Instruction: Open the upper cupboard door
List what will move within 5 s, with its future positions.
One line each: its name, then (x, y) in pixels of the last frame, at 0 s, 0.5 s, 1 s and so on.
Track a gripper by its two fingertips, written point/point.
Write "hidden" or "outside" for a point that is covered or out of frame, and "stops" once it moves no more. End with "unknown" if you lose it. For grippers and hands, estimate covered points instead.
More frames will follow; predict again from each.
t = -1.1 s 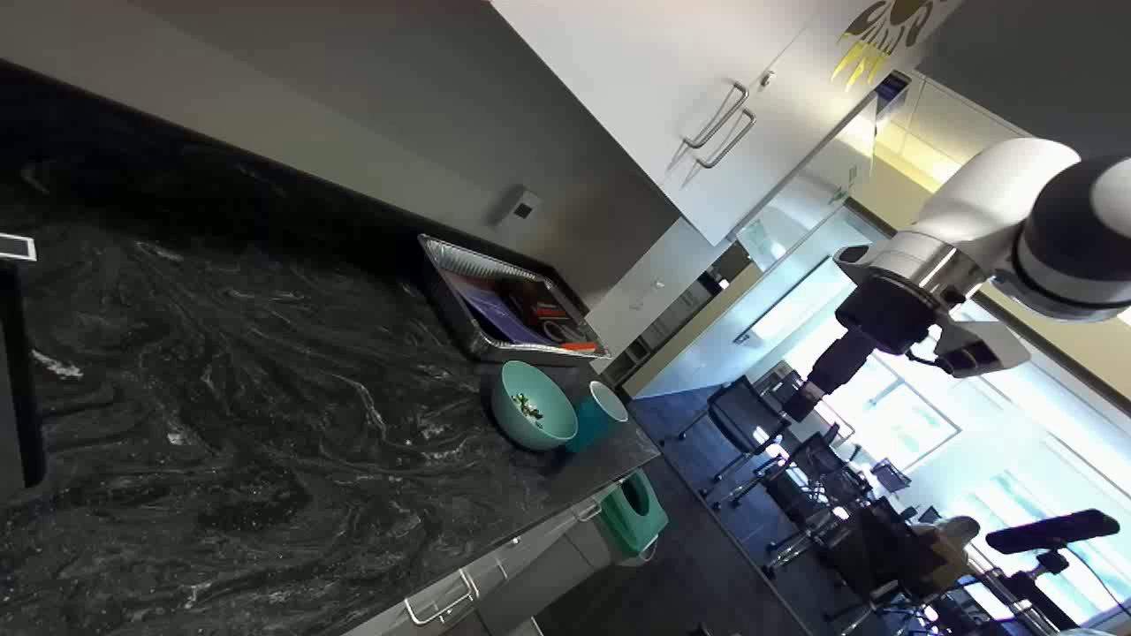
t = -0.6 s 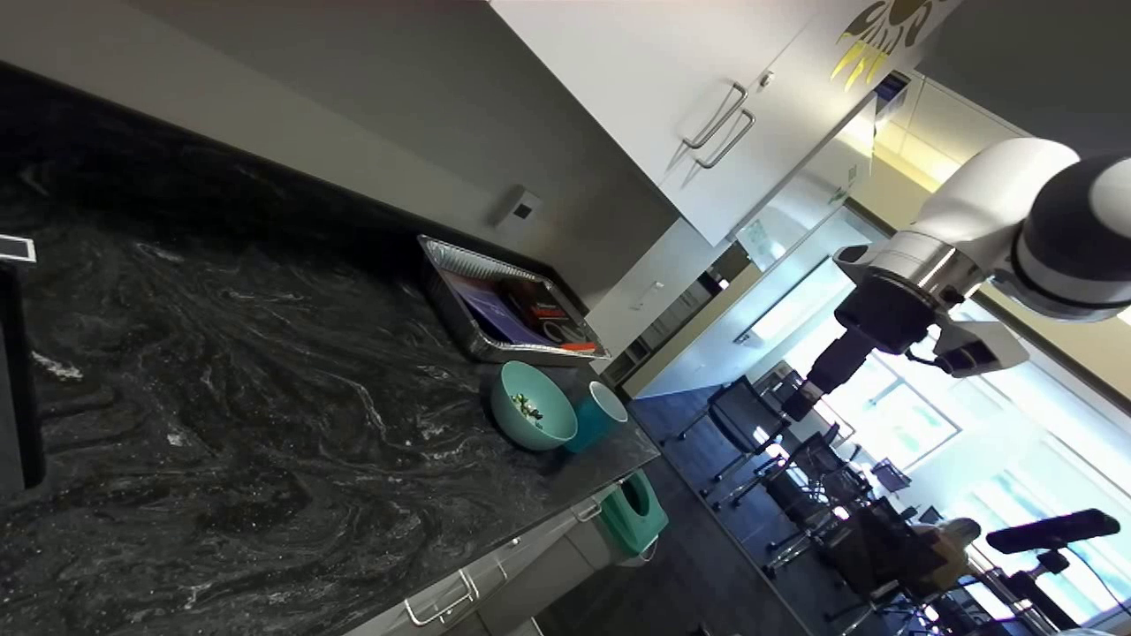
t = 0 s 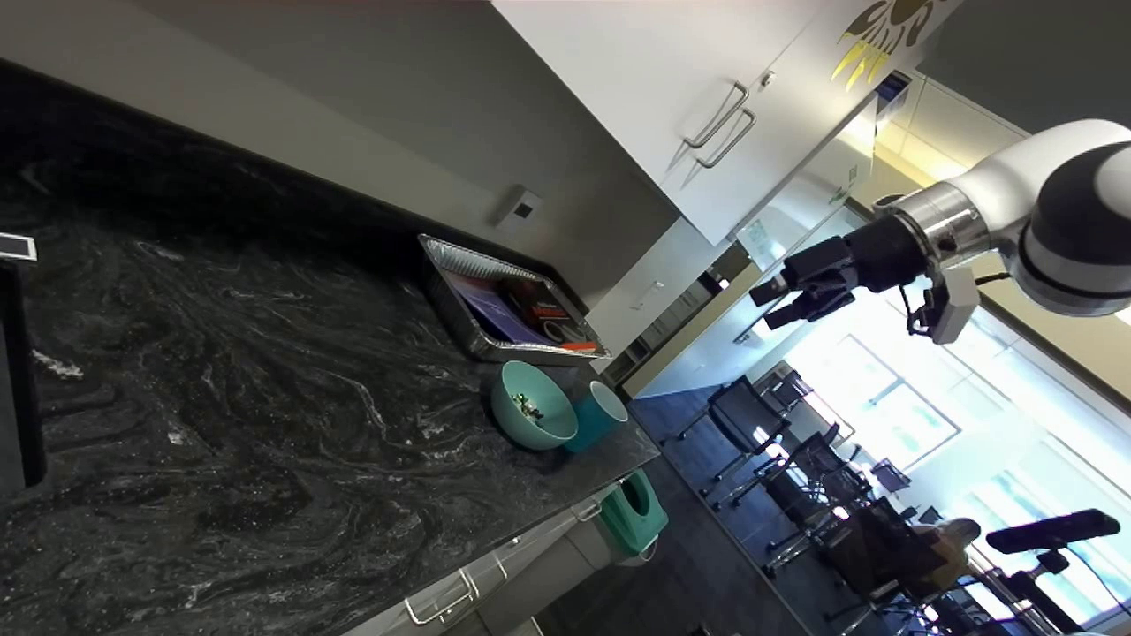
gripper: (765, 320)/(753, 297) (780, 253)/(771, 214) (784, 242)/(776, 202) (790, 194)/(782, 152) (770, 155)/(759, 116) (769, 152)/(756, 120) (764, 154)/(750, 122) (759, 153)/(743, 121) (777, 134)/(763, 98) (767, 137)/(753, 103) (758, 142)/(747, 116)

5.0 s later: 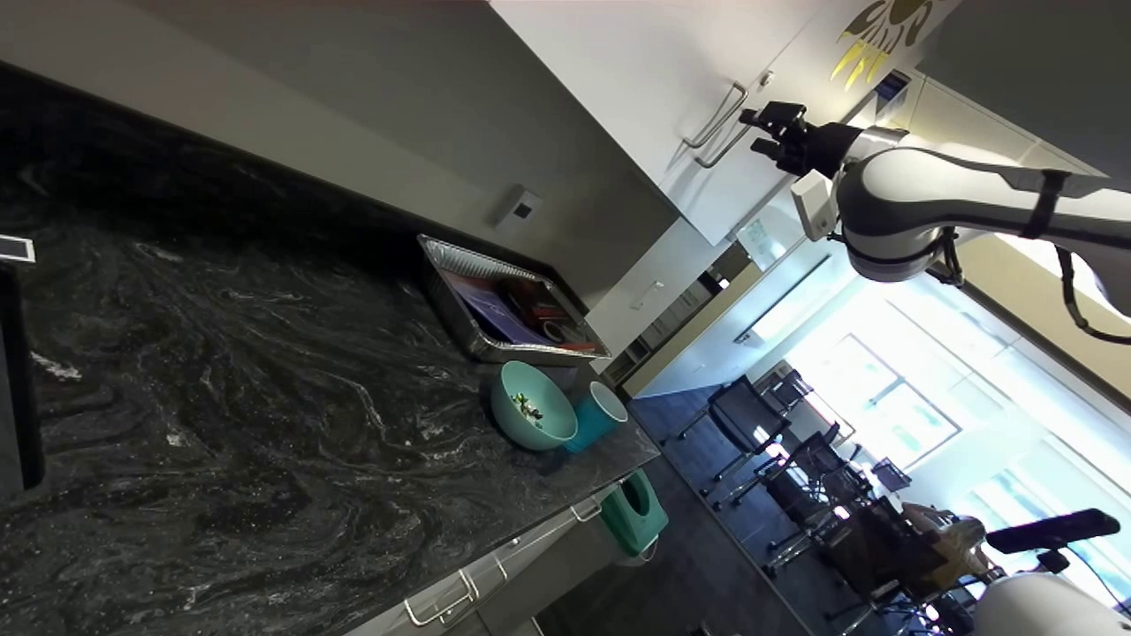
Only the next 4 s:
white cupboard door with flower decal: (806, 90) (806, 90) (806, 90) (814, 92) (823, 94) (831, 97) (841, 101) (853, 103) (861, 104)
gripper: (758, 142)/(747, 116) (747, 133)/(744, 126) (747, 132)/(746, 128) (757, 141)/(755, 137) (768, 151)/(767, 148) (777, 161)/(777, 157) (788, 170)/(788, 167) (805, 186)/(805, 183) (826, 206)/(826, 203)

